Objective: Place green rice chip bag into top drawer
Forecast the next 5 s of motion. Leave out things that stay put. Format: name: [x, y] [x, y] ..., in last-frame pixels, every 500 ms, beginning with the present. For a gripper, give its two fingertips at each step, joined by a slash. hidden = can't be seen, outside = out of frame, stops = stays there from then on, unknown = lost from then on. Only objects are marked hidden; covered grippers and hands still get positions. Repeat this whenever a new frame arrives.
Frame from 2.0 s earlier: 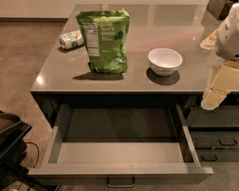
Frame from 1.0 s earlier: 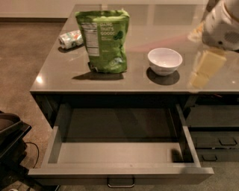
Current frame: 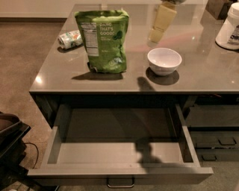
green rice chip bag: [105, 41] [105, 41] [105, 41] [105, 41] [105, 41] [105, 41] [105, 41] [105, 39] [106, 39] [106, 38] [111, 28]
robot gripper: [151, 45]/[149, 0] [146, 49]/[143, 4] [133, 42]/[131, 3] [121, 34]/[120, 0] [115, 32]/[114, 0] [110, 30]/[110, 0] [108, 29]/[108, 0] [105, 23]/[103, 4] [104, 17]/[103, 7] [104, 13]/[103, 8] outside

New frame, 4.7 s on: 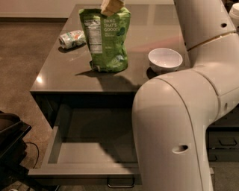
green rice chip bag: [106, 38] [114, 22] [118, 10] [122, 11] [136, 21] [134, 22] [134, 23] [133, 25] [135, 23] [134, 45] [131, 54]
robot gripper: [104, 13]/[103, 8] outside outside outside outside outside outside outside outside [128, 21]/[130, 17] [126, 24]/[128, 20]

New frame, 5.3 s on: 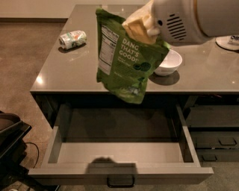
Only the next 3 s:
green rice chip bag: [128, 57] [129, 79] [132, 104] [135, 118] [136, 122] [138, 126] [138, 134]
robot gripper: [124, 26]/[126, 22] [126, 56]/[128, 52] [130, 85]/[132, 81] [132, 101]/[134, 98] [133, 106]/[134, 103] [133, 110]/[135, 107] [127, 116]/[143, 106]

